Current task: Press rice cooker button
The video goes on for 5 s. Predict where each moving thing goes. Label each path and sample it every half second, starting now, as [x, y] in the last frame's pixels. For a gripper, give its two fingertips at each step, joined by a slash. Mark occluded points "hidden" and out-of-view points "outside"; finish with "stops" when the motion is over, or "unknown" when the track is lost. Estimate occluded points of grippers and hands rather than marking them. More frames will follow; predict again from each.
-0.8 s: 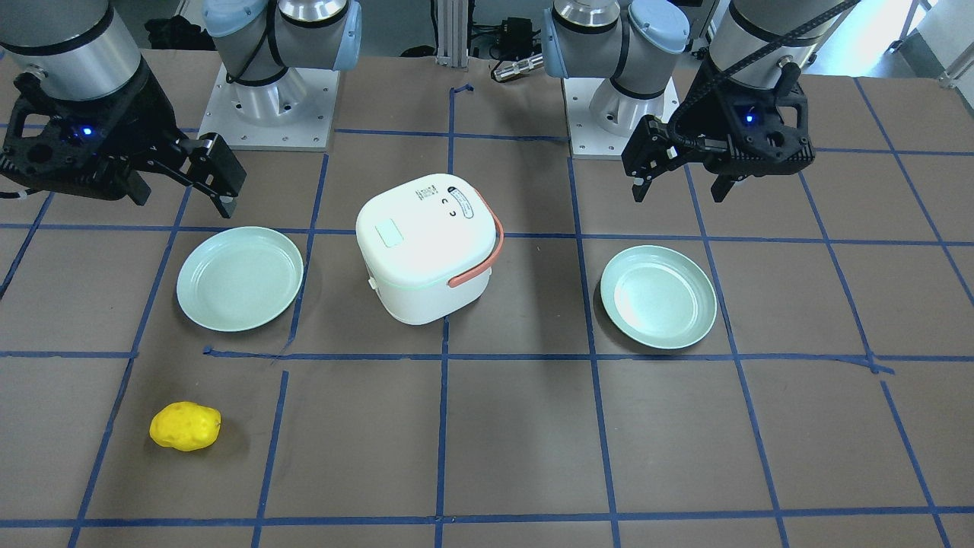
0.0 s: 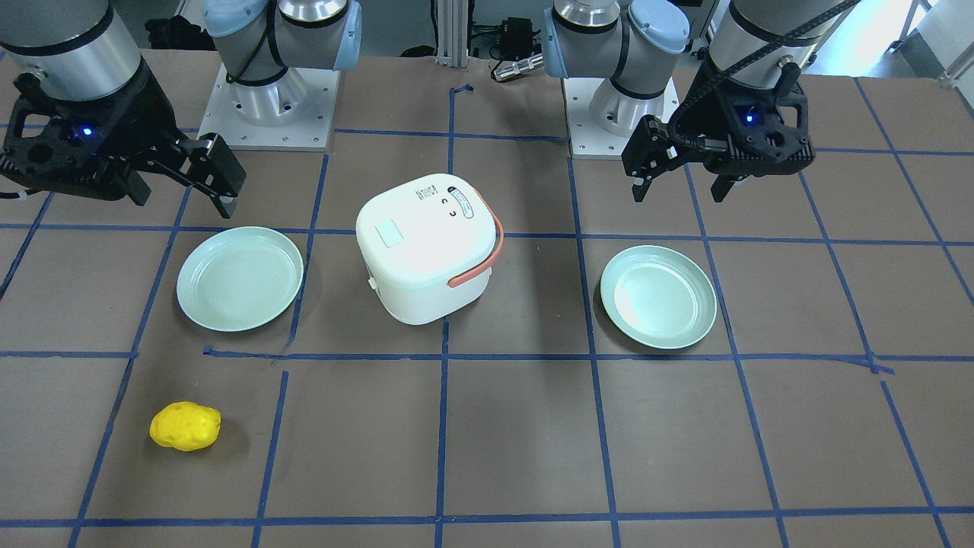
robot's right gripper: [226, 212]/[147, 199] [226, 214]/[148, 199] [228, 216]/[150, 201] [276, 219]/[230, 209] [320, 211]/[320, 211] [355, 229]/[355, 229] [373, 240]/[373, 240] [380, 237]/[380, 237] stops

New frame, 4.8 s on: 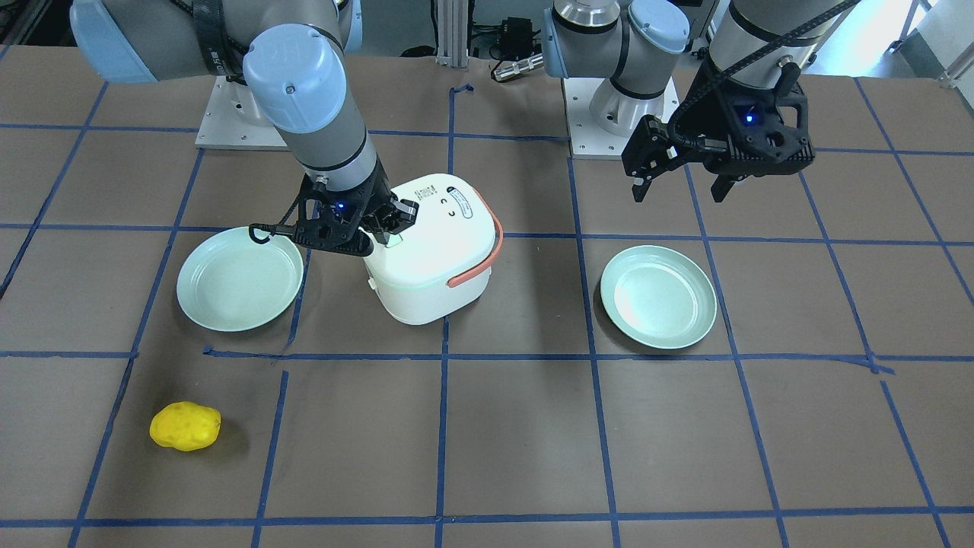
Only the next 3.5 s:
robot's right gripper: [382, 239]/[382, 239] [382, 239]/[382, 239] [381, 239]/[381, 239] [383, 233]/[375, 231] [392, 213]/[330, 203] [322, 207]/[246, 194] [266, 211]/[189, 197] [262, 208]/[183, 199]

